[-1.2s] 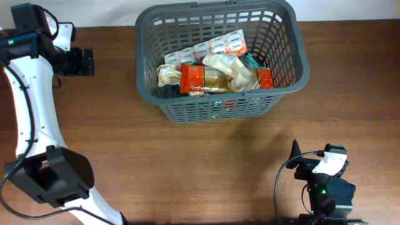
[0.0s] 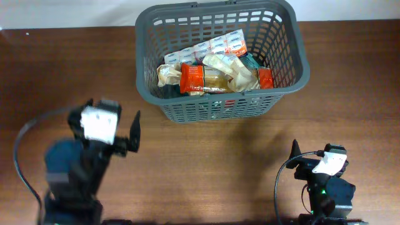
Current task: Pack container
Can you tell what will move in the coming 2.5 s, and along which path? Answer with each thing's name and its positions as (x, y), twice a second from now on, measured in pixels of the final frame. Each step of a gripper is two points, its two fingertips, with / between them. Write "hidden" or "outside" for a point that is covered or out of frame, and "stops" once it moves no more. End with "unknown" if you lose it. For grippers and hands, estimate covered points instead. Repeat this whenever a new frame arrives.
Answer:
robot's left gripper: (95, 101)/(137, 112) (107, 135)/(143, 141) (115, 139)/(149, 146) stops

